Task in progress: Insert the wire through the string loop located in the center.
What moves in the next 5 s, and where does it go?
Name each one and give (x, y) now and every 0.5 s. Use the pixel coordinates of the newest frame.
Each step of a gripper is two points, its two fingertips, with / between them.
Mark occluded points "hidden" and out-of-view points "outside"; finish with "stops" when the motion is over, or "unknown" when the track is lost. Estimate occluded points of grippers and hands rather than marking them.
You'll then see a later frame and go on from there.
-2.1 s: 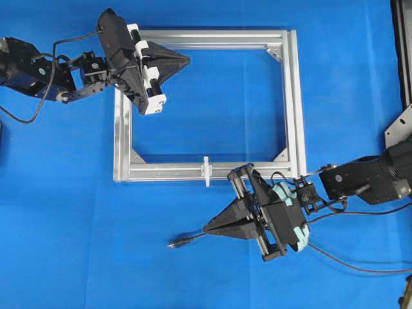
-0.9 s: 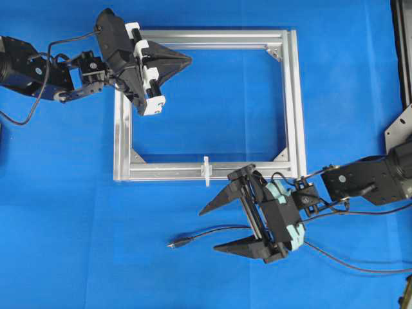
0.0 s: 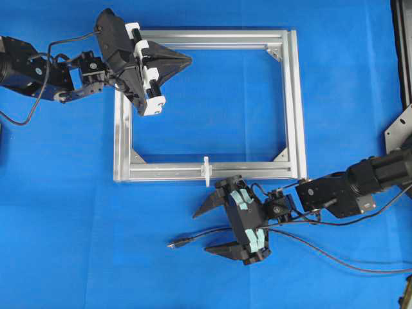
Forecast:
black wire with USB plug: (293, 237) (293, 237) (293, 233) (293, 230) (294, 228) (294, 227) (295, 226) (295, 226) (305, 219) (319, 208) (324, 192)
robot's right gripper: (205, 255)/(194, 217) (200, 240)/(197, 231) (199, 236)/(199, 235) (201, 235)/(201, 233) (206, 232)/(206, 231) (206, 232)/(206, 231) (206, 232)/(206, 231) (206, 232)/(206, 231) (224, 227)/(223, 225) (265, 213)/(264, 212) (262, 202)/(262, 200)

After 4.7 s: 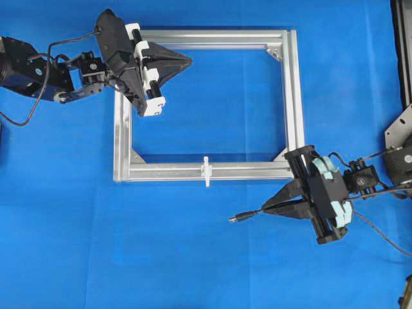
black wire with USB plug: (325, 203) (324, 183) (323, 173) (323, 173) (323, 173) (323, 173) (322, 173) (320, 173) (307, 179) (300, 182) (298, 184)
robot's right gripper: (266, 213)/(265, 211) (257, 183)/(257, 182) (255, 168)/(254, 166) (255, 168)/(254, 167) (255, 168)/(254, 166) (255, 168)/(255, 167) (255, 167)/(254, 166) (250, 168)/(250, 167) (226, 171)/(226, 170) (211, 172)/(210, 170) (211, 172)/(211, 170)

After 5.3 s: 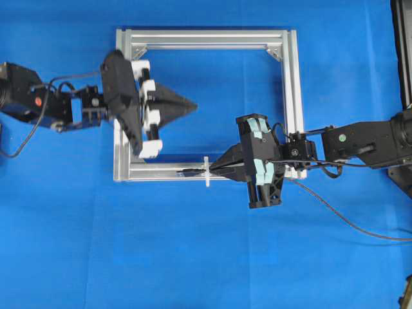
robot's left gripper: (192, 109)/(192, 112) (189, 166)/(189, 170) (189, 164)/(188, 176) (193, 151)/(190, 195) (191, 155)/(188, 197) (191, 156)/(188, 198) (191, 156)/(188, 198) (191, 156)/(188, 198) (191, 156)/(188, 198) (190, 173)/(190, 179) (190, 173)/(189, 179)

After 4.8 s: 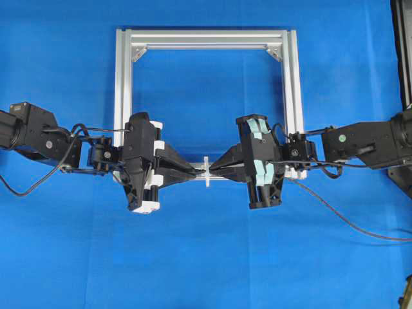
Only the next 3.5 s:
black wire with USB plug: (298, 184) (298, 184) (294, 187) (272, 198) (262, 202) (252, 206) stops
robot's left gripper: (190, 173)/(190, 179) (190, 173)/(190, 179) (184, 172)/(183, 178) (139, 163)/(139, 170) (101, 165)/(99, 171) (89, 164)/(87, 172) (91, 147)/(84, 186) (95, 146)/(88, 186)
robot's right gripper: (211, 172)/(211, 171) (211, 183)/(210, 160) (212, 194)/(209, 150) (216, 201)/(211, 157) (216, 208)/(211, 164) (216, 209)/(211, 165) (217, 209)/(212, 165) (223, 206)/(217, 160)

